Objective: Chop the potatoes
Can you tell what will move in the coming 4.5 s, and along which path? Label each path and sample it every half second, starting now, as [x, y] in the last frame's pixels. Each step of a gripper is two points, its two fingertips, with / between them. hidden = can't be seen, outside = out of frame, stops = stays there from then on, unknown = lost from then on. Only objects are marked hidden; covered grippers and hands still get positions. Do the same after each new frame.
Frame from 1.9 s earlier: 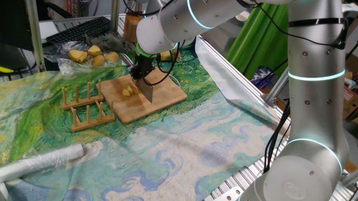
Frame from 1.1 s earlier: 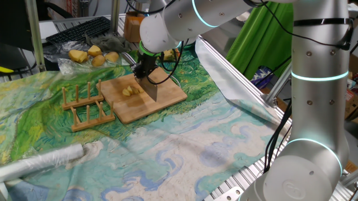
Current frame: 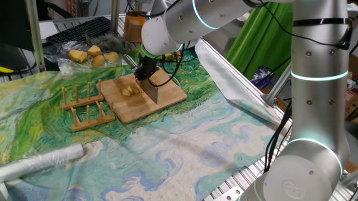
steel cleaver: [146, 87] [146, 88] [146, 88] [145, 89] [145, 89] [144, 89] [142, 87] [142, 84] [140, 82] [139, 82]
gripper: [139, 82]/[139, 82] [139, 83]/[139, 83] [139, 84]/[139, 84] [139, 84]/[139, 84] [138, 83]/[139, 83] [137, 82]/[137, 82] [135, 82]/[136, 82] [135, 80]/[135, 80] [133, 78]/[134, 78] [132, 78]/[133, 78]

